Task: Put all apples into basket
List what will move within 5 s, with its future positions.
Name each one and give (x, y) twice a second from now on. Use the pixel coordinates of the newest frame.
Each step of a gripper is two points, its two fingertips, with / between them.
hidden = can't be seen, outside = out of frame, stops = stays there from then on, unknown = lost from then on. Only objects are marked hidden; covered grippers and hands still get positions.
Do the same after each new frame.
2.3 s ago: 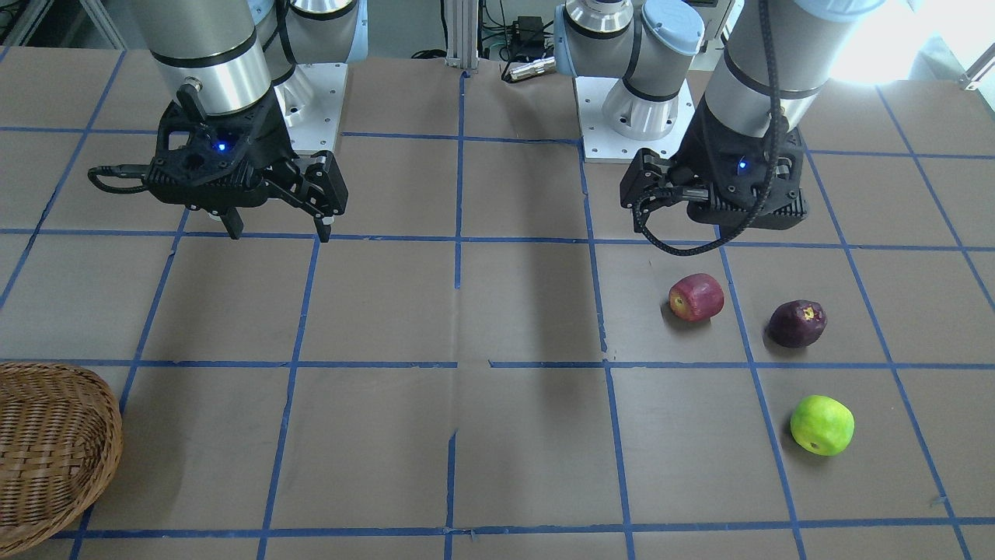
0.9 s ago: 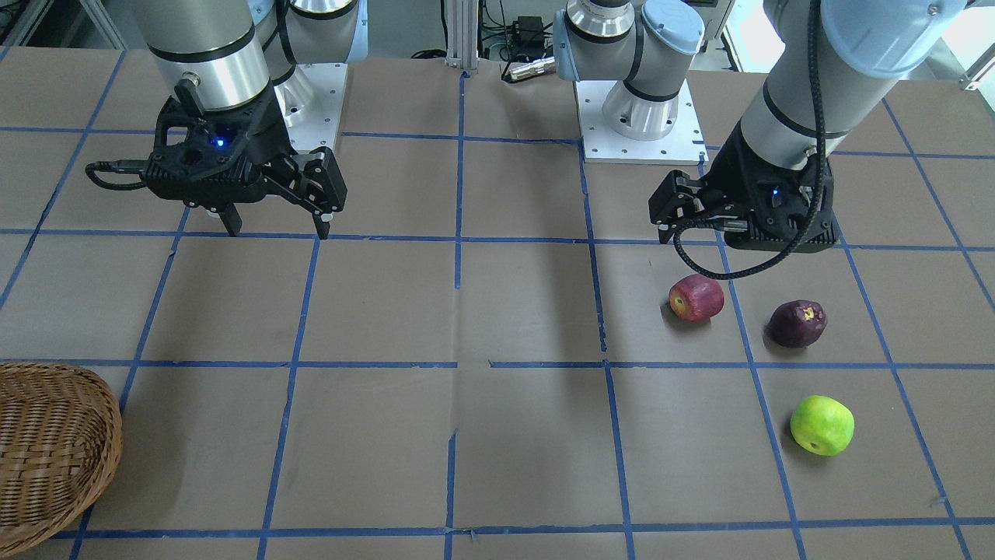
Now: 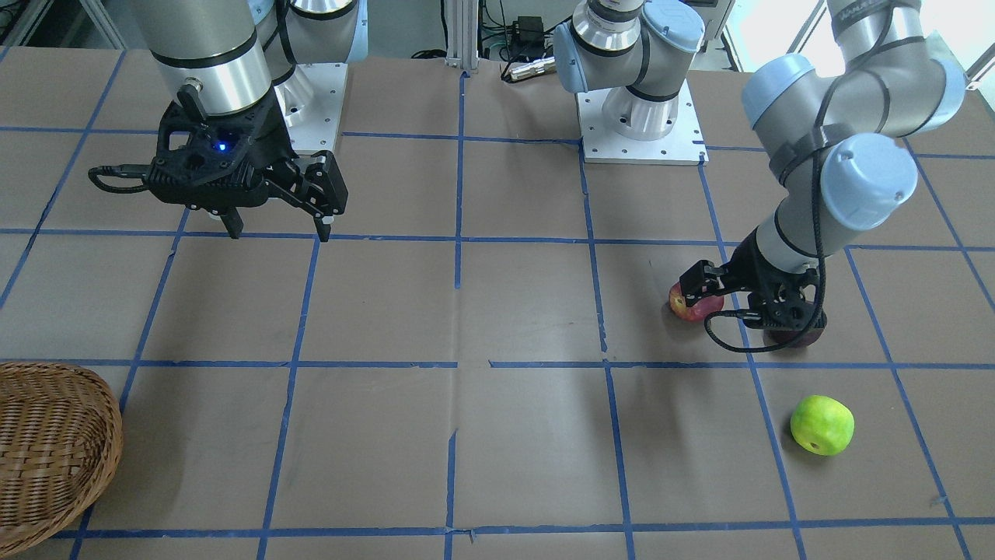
red apple: (696, 297) (696, 297) (694, 296) (633, 306) hidden hidden (456, 359) stops
robot's left gripper: (747, 303)/(689, 301) (730, 312)/(679, 314) (717, 311)/(681, 314) (672, 319)/(633, 321) (526, 340)/(483, 336) (471, 366)/(428, 361) (522, 374)/(464, 365) (682, 372)/(622, 361) (841, 359)/(780, 340) (840, 339)/(787, 324) (830, 328)/(780, 317)
robot's right gripper: (323, 236)/(243, 233) (323, 235)/(244, 233) (322, 237)/(243, 236) (318, 241)/(237, 239) (333, 277)/(256, 277) (352, 316)/(286, 317) (369, 326)/(309, 329) (426, 326)/(369, 327) (495, 341)/(438, 346) (491, 341)/(436, 358) (483, 347)/(428, 363)

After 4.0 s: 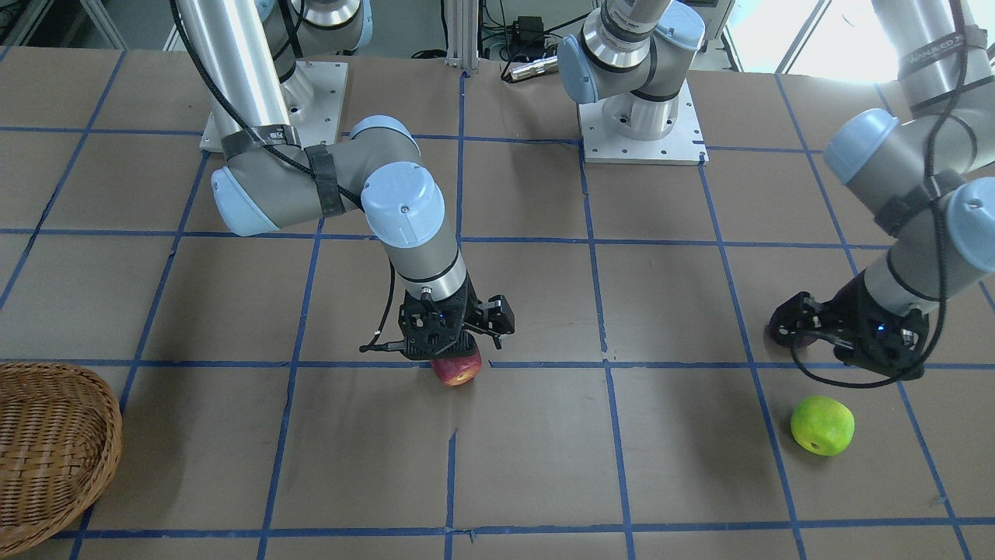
red apple: (456, 359) (456, 361) (457, 363) (458, 365) (338, 388) (225, 409) hidden hidden hidden hidden hidden
dark purple apple: (796, 324) (802, 323) (809, 323) (815, 322) (750, 327) (665, 333) (540, 343) (439, 352) stops
robot's left gripper: (836, 360)/(775, 341) (842, 339)/(789, 324) (830, 329)/(780, 317) (838, 323)/(796, 313) (802, 326)/(759, 315) (684, 332)/(639, 323) (511, 335)/(466, 334) (471, 336)/(415, 333) (517, 356)/(457, 354) (694, 364)/(630, 358) (816, 388)/(752, 373)
robot's right gripper: (493, 342)/(437, 346) (491, 340)/(436, 357) (483, 346)/(428, 363) (478, 350)/(429, 368) (436, 368)/(386, 381) (212, 406)/(151, 411) (12, 433)/outside outside outside (156, 397)/(81, 414) (371, 353)/(303, 356)

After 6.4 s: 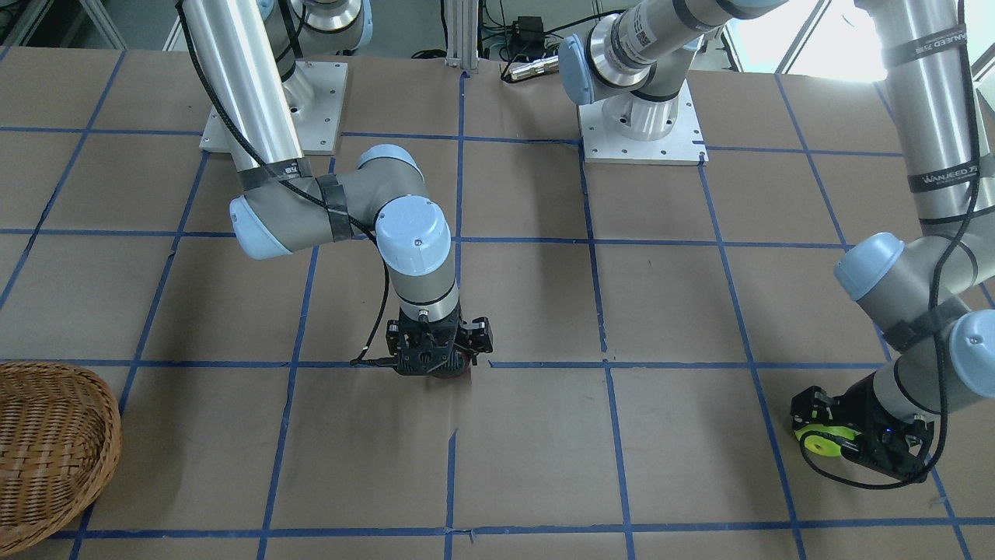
dark purple apple: hidden hidden (210, 414) (165, 425) (102, 441) (40, 457) (25, 465) (41, 467) (51, 468) stops
green apple: (826, 429) (718, 390) (611, 350) (547, 346) (501, 355) (454, 364) (436, 366) stops
robot's left gripper: (853, 445)/(797, 424) (820, 412)/(772, 395) (655, 361)/(605, 352) (502, 358)/(452, 357) (462, 366)/(413, 364) (509, 375)/(447, 374) (608, 341)/(542, 339) (704, 261)/(633, 257) (716, 225)/(644, 220) stops
robot's right gripper: (473, 358)/(419, 359) (460, 369)/(411, 371) (306, 406)/(248, 410) (107, 439)/(45, 448) (12, 466)/outside (17, 460)/outside (150, 443)/(77, 457) (331, 405)/(262, 409) (438, 377)/(375, 379) (457, 367)/(399, 371) (469, 362)/(413, 367)

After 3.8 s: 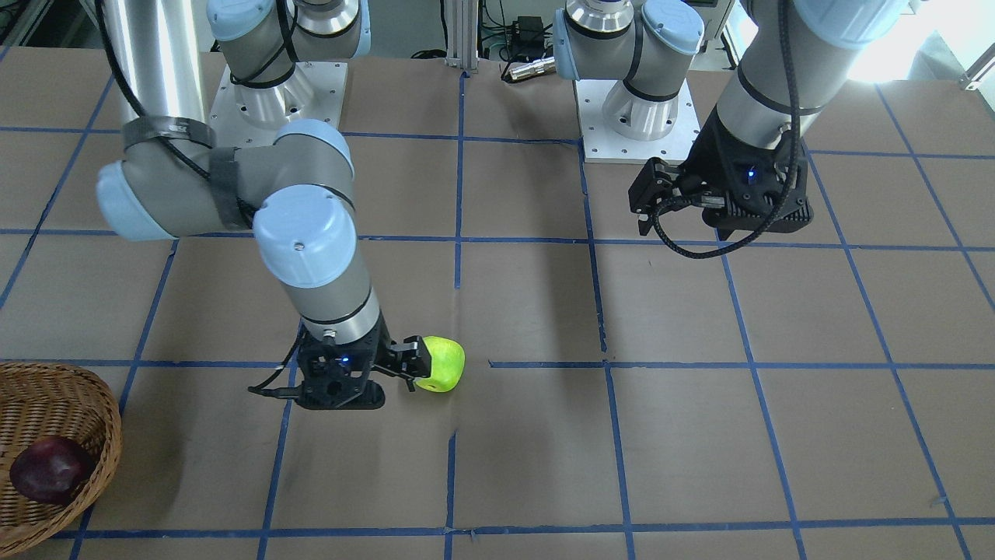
green apple: (438, 364) (439, 363) (440, 363) (441, 362) (441, 366) (435, 369) (407, 372) hidden hidden hidden hidden
robot's right gripper: (410, 383)/(345, 384) (459, 370)/(399, 375) (463, 363)/(406, 368) (472, 361)/(417, 366) (471, 359)/(417, 364) (464, 365)/(410, 370) (432, 369)/(380, 369) (275, 398)/(215, 400) (22, 439)/outside outside outside

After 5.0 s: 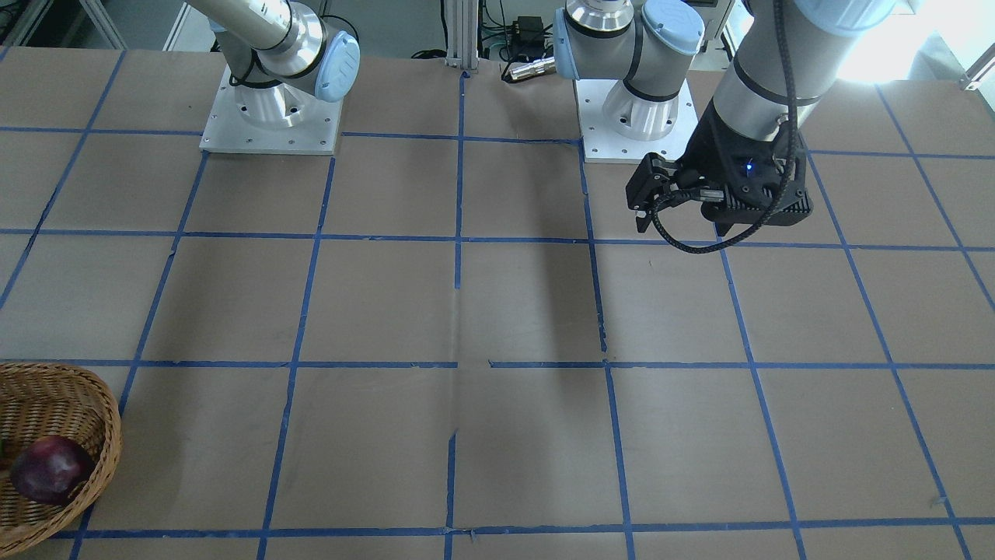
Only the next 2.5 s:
robot's right gripper: outside (70, 324)/outside (280, 259)/(195, 256) (340, 218)/(257, 213) (302, 203)/(217, 207) (298, 203)/(213, 206)

